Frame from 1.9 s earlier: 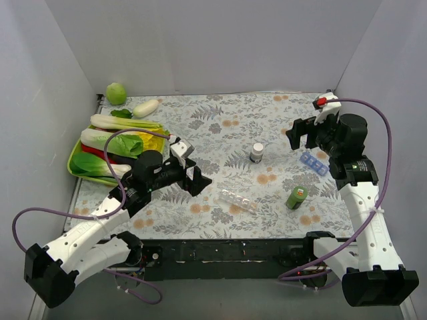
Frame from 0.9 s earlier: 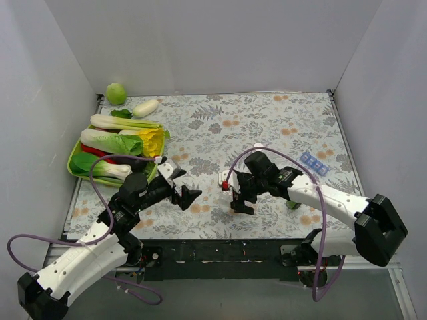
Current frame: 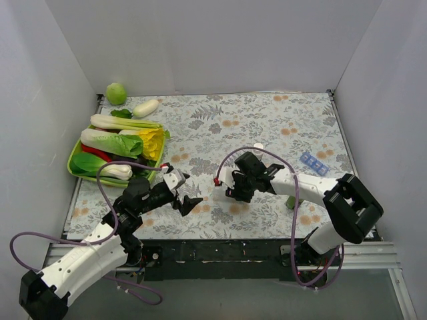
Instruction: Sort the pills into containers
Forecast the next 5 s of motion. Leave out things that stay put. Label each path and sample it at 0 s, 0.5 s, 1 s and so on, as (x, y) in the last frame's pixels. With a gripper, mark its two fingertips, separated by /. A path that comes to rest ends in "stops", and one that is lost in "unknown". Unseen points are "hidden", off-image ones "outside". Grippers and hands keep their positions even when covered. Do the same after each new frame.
clear pill organizer: (233, 196) (227, 188) (220, 185) (216, 185) (214, 186) (215, 187) (218, 188) (220, 188) (221, 188) stops
robot's left gripper: (190, 176)/(203, 198) (194, 182)/(204, 205) (200, 184)/(207, 207) (208, 177)/(213, 198) (216, 184)/(218, 192) (215, 186)/(217, 195) (214, 185)/(217, 195) (213, 187)/(216, 196) stops
robot's right gripper: (237, 199)/(238, 188) (232, 191)/(229, 178) (233, 192)/(229, 174) (235, 188)/(232, 170) (238, 186)/(235, 169) (237, 194)/(232, 176) (236, 197)/(232, 181) (233, 190)/(231, 179) (230, 179)/(230, 176) (228, 175)/(229, 173) (233, 162)/(236, 150)

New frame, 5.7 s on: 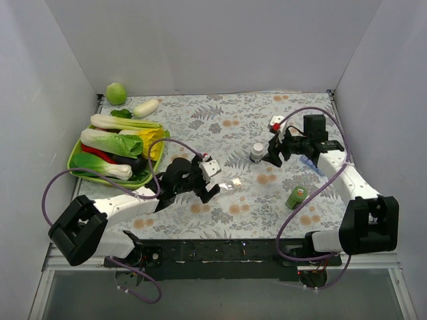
white pill bottle: (257, 153) (257, 153) (257, 153) (256, 153) (253, 157) (251, 175) (251, 175) hidden hidden (252, 176) (251, 176)
white bottle cap: (258, 147) hidden hidden hidden hidden hidden (252, 171) hidden hidden hidden hidden
robot's left gripper: (208, 170)/(220, 191) (202, 166)/(219, 181) (198, 171)/(216, 182) (192, 175)/(211, 183) (193, 178)/(211, 186) (200, 178)/(216, 191) (219, 168)/(233, 185) (244, 165)/(255, 178) (246, 167)/(257, 177) (248, 166)/(259, 175) (248, 170)/(256, 175)
robot's right gripper: (262, 158)/(269, 143) (278, 170)/(289, 155) (269, 161)/(280, 149) (251, 152)/(260, 141) (249, 155)/(253, 148) (248, 177)/(250, 165) (261, 167)/(267, 149) (273, 166)/(281, 153) stops

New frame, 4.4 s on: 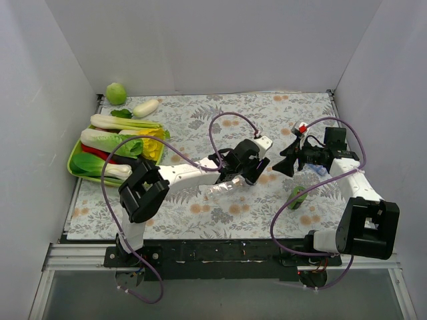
white pill bottle: (252, 176) (254, 175) (244, 177) (242, 176) (242, 174) (242, 181) (241, 189) (241, 190) (242, 185) stops
white bottle cap: hidden hidden hidden hidden hidden hidden (235, 191) (235, 189) (237, 183) stops
robot's left gripper: (247, 164)/(259, 173) (252, 167)/(259, 172) (238, 167)/(245, 170) (233, 169)/(240, 169) (231, 164)/(237, 163) (213, 161)/(228, 174) (226, 183)/(229, 211) (235, 184)/(237, 198) (232, 181)/(237, 186) (229, 179)/(236, 174) (199, 183)/(217, 173)
robot's right gripper: (272, 166)/(280, 153) (273, 168)/(280, 154) (263, 177)/(265, 155) (238, 189)/(236, 167) (235, 181)/(236, 168) (238, 191)/(236, 178) (240, 203)/(235, 189) (239, 203)/(235, 189) (238, 197)/(236, 183) (238, 191)/(237, 177) (238, 192)/(238, 178)

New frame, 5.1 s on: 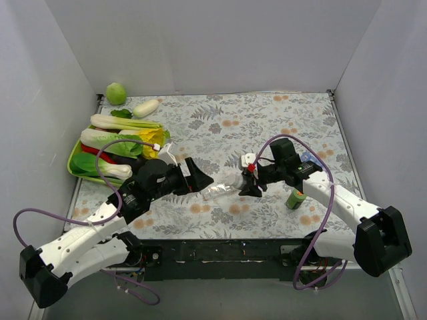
robot's left gripper: (195, 183)/(213, 179) (200, 177)/(210, 201) (214, 179)/(218, 206) (231, 179)/(233, 205) (237, 184)/(238, 191) (231, 179)/(238, 182) (224, 187)/(240, 175) (208, 188)/(226, 193) (212, 176)/(220, 204) (231, 172)/(235, 198) (236, 180)/(238, 195)

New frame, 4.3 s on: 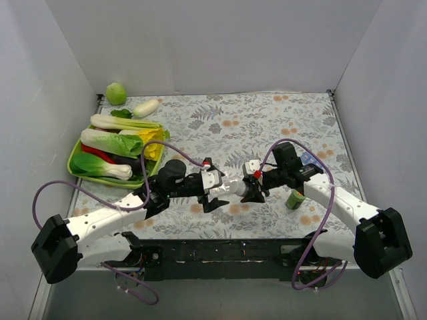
robot's left gripper: (225, 175)/(230, 202) (234, 177)/(237, 197) (236, 182)/(239, 191) (235, 183)/(242, 181) (222, 185)/(239, 179) (216, 182)/(222, 208) (232, 170)/(237, 195) (238, 181)/(240, 189) (235, 181)/(242, 180) (221, 178)/(237, 178) (208, 167)/(220, 189)

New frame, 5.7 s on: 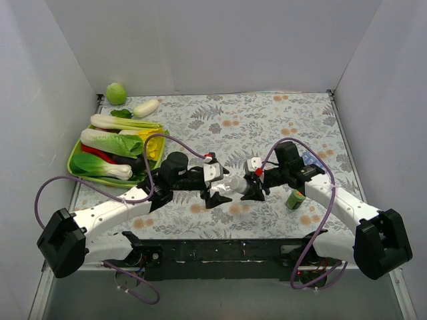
white pill bottle: (244, 186) (244, 186) (244, 186) (244, 185) (244, 185) (245, 183) (246, 183) (249, 178) (251, 164) (254, 151) (254, 156)
white bottle cap: (236, 184) (236, 184) (236, 184) hidden hidden hidden (180, 175) stops
robot's left gripper: (229, 173)/(233, 200) (237, 173)/(240, 193) (237, 178)/(239, 188) (232, 177)/(239, 180) (196, 172)/(202, 169) (173, 179)/(179, 174) (171, 178)/(183, 170) (182, 171)/(197, 164) (189, 162)/(202, 163) (195, 156)/(204, 159) (232, 147)/(245, 146)
robot's right gripper: (240, 198)/(238, 184) (240, 198)/(238, 184) (240, 198)/(239, 184) (240, 196)/(239, 182) (241, 196)/(239, 182) (242, 195)/(241, 181) (243, 195)/(242, 181) (244, 190)/(244, 176) (245, 177)/(246, 164) (245, 163)/(246, 150) (245, 167)/(247, 155)

